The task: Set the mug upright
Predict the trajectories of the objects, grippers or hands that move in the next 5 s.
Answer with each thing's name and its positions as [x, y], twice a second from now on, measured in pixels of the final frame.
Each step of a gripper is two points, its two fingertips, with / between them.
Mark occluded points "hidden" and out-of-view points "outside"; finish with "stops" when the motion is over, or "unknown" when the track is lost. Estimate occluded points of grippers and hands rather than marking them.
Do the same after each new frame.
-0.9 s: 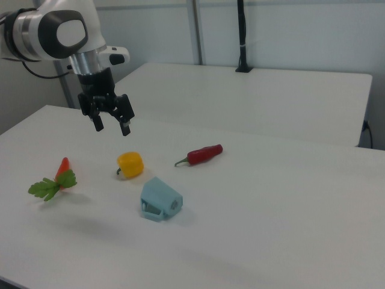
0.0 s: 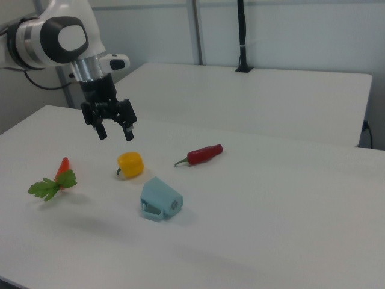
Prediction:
light blue mug: [161, 199] [162, 200] [162, 200] [163, 200] [162, 200] [160, 200] [149, 194] [135, 185] [124, 179] [125, 180] [126, 181]
black robot gripper: [103, 138]/[129, 140] [121, 162]/[141, 159] [138, 186]/[152, 178] [145, 191]/[157, 184] [151, 192]/[160, 188] [157, 194]/[164, 192] [152, 190]/[157, 189] [139, 183]/[145, 183] [128, 174]/[135, 175] [118, 156]/[133, 158] [109, 138]/[131, 141]

